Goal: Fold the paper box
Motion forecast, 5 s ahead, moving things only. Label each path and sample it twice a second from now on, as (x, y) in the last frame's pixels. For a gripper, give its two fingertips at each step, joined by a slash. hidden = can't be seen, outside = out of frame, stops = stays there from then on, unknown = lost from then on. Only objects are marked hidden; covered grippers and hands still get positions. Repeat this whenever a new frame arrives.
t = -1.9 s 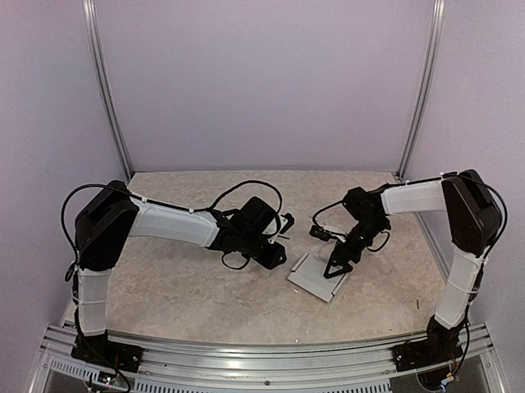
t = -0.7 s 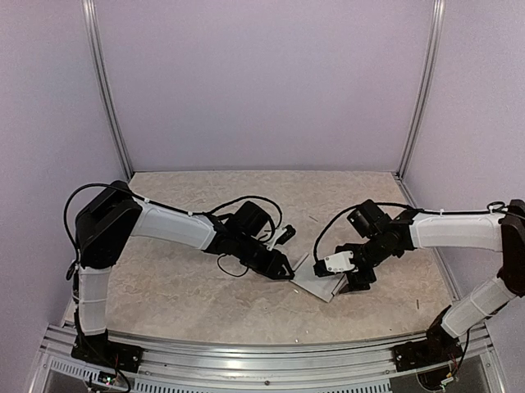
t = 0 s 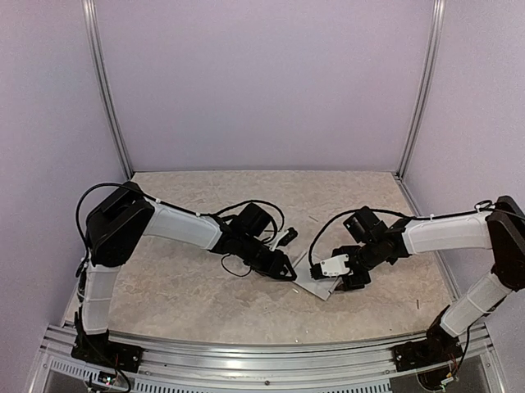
robot's left gripper: (289, 277)/(295, 278) (286, 275)/(294, 276) (271, 276)/(279, 279) (289, 274)/(289, 274) (297, 275)/(297, 275) (299, 279)/(299, 279) (297, 278)/(297, 278) (289, 275)/(289, 275) (290, 276)/(290, 276) (283, 269)/(283, 269) (284, 272)/(284, 272)
robot's right gripper: (337, 289)/(331, 267) (334, 288)/(329, 266) (337, 286)/(332, 261) (331, 266)/(333, 250) (330, 274)/(332, 262) (327, 274)/(329, 266) stops

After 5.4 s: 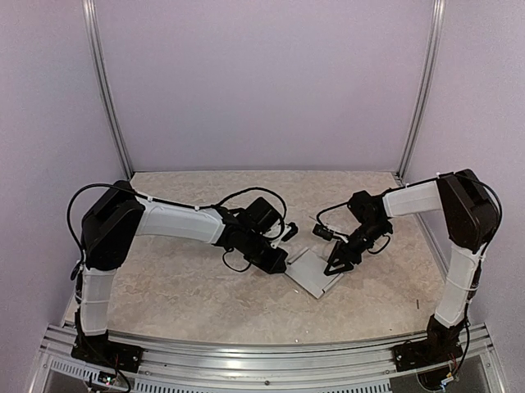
white paper box: (314, 273) (314, 273) (304, 275) (289, 277) (289, 277) (289, 277) (292, 274) (295, 272) (295, 271) (292, 271) (290, 269)
robot's left gripper: (284, 270)/(284, 271) (260, 266)/(271, 267) (249, 272)/(259, 269) (247, 271)/(258, 268) (259, 270)/(266, 266) (268, 274)/(274, 271) (274, 272)/(275, 270) (277, 265)/(277, 264) (277, 264)/(277, 264) (273, 264)/(273, 263) (271, 264)/(271, 264)
robot's right gripper: (326, 274)/(328, 267) (329, 267)/(333, 256) (334, 287)/(336, 275) (322, 301)/(318, 287) (334, 298)/(331, 278) (333, 296)/(331, 276) (334, 296)/(332, 276) (335, 296)/(333, 275) (337, 292)/(336, 270) (334, 281)/(337, 259) (319, 263)/(326, 242)

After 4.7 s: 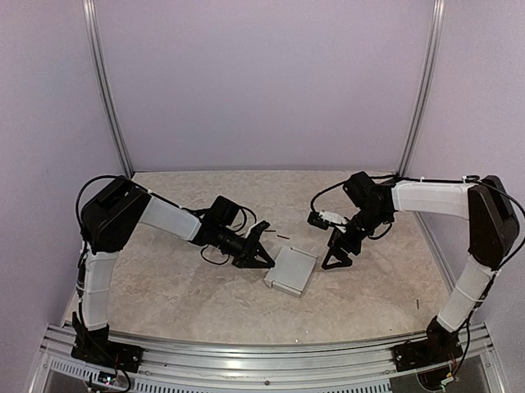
white paper box: (291, 271) (289, 268) (288, 261) stops
robot's left gripper: (272, 265)/(273, 265) (271, 262)/(271, 262) (272, 255)/(272, 255) (270, 255)/(272, 254) (267, 247)/(271, 246) (246, 234)/(252, 233) (219, 231)/(230, 230) (232, 240)/(244, 237) (237, 240)/(248, 237) (248, 245)/(259, 241) (255, 248)/(266, 244)
robot's right gripper: (324, 267)/(330, 245) (314, 261)/(322, 243) (309, 260)/(316, 250) (310, 259)/(319, 248) (310, 257)/(320, 245) (320, 258)/(331, 243) (319, 229)/(321, 220) (305, 259)/(305, 257) (305, 259)/(305, 258) (336, 265)/(336, 263) (311, 248)/(311, 246)

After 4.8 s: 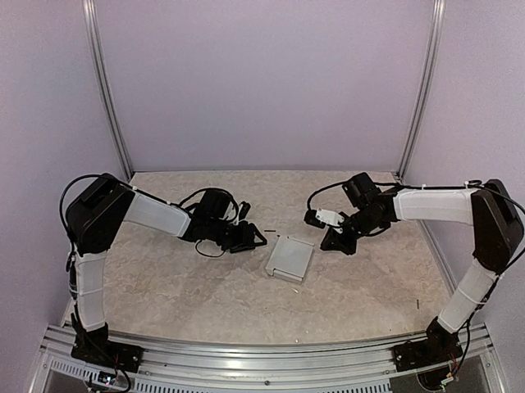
white paper box: (290, 260) (290, 260) (290, 260) (293, 258) (294, 255) (294, 239) (289, 248) (285, 258) (281, 267) (282, 269) (286, 273)
robot's left gripper: (254, 247)/(266, 243) (259, 251)/(270, 246) (273, 258)/(284, 251) (280, 261)/(287, 256) (284, 254)/(289, 251) (284, 237)/(290, 245) (276, 263)/(275, 287) (240, 259)/(259, 277) (254, 240)/(273, 245) (257, 257)/(273, 263) (267, 256)/(278, 266)
robot's right gripper: (322, 249)/(322, 247) (307, 256)/(307, 254) (308, 256)/(308, 255) (311, 259)/(311, 257) (325, 260)/(326, 257) (350, 237)/(352, 233) (350, 242)/(352, 237) (317, 230)/(318, 223) (302, 234)/(305, 227) (309, 260)/(311, 254) (328, 280)/(327, 260)

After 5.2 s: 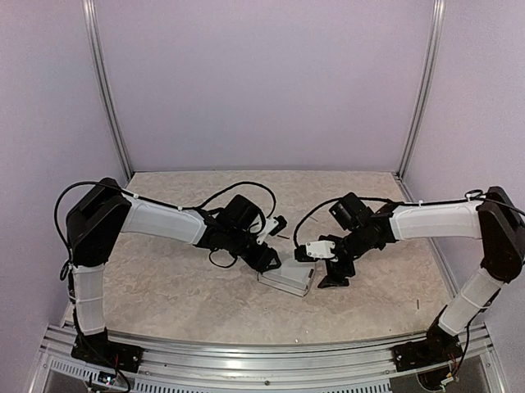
white paper box: (287, 274) (286, 274) (285, 273) (284, 273) (281, 275) (282, 276) (284, 279) (283, 279) (282, 278) (278, 276) (274, 274)
robot's left gripper: (268, 256)/(279, 265) (269, 256)/(280, 265) (268, 255)/(279, 264) (248, 261)/(260, 269) (259, 246)/(273, 253) (265, 253)/(278, 259) (270, 254)/(280, 264) (271, 250)/(279, 262) (272, 245)/(280, 256) (249, 233)/(261, 243) (225, 277)/(240, 283)
robot's right gripper: (320, 286)/(317, 257) (309, 289)/(305, 260) (307, 287)/(303, 261) (305, 286)/(303, 261) (303, 289)/(300, 263) (305, 286)/(302, 258) (308, 276)/(306, 244) (310, 303)/(301, 279) (305, 300)/(298, 284) (297, 294)/(294, 282) (294, 293)/(290, 280)

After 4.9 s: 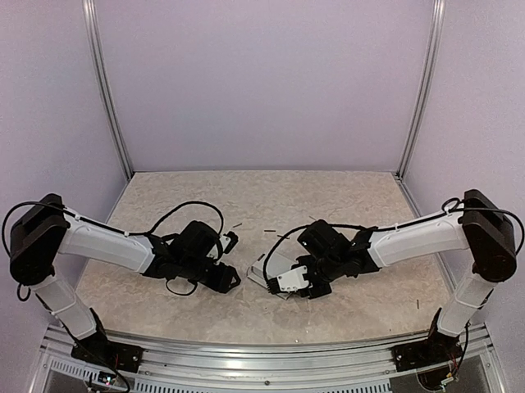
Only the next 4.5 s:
robot's left gripper: (225, 275)/(240, 281) (226, 278)/(240, 283) (233, 272)/(242, 276) (242, 263)/(248, 266) (243, 265)/(247, 267) (244, 269)/(245, 270) (245, 269)/(246, 269) (247, 266)/(247, 267) (248, 267)/(249, 267) (252, 262)/(253, 262)

